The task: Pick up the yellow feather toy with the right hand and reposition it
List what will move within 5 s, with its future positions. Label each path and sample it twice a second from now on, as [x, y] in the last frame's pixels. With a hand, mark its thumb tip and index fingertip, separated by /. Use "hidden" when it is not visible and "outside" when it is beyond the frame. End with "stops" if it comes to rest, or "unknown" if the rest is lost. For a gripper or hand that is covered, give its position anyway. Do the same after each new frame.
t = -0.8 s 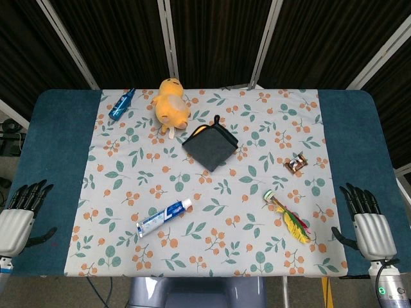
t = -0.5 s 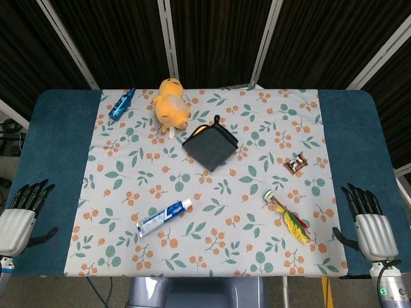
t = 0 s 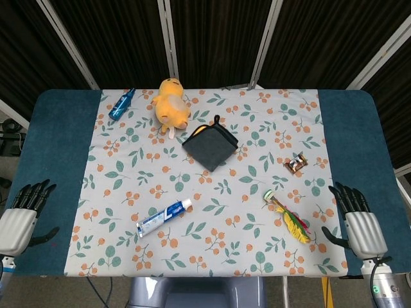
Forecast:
yellow feather shuttlecock toy: [290, 219] [290, 219] [290, 219] [290, 219] [290, 219] [290, 219] [289, 219] [288, 215] [298, 205] [306, 201] [310, 198]
right robot hand: [322, 227]/[329, 187] [301, 229]/[304, 198] [284, 230]/[285, 206] [287, 230]/[289, 203] [292, 223]/[294, 206] [294, 220]/[297, 212] [294, 220]/[296, 215] [294, 216]/[296, 211] [300, 203]/[301, 198] [305, 198]/[305, 192] [308, 196]/[307, 189]

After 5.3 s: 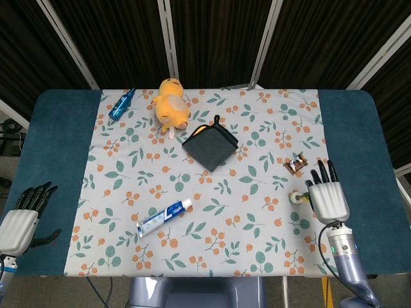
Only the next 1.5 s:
right robot hand: [310, 196]/[308, 187] [306, 198]/[302, 183] [307, 205]/[300, 169] [322, 212]/[324, 172]

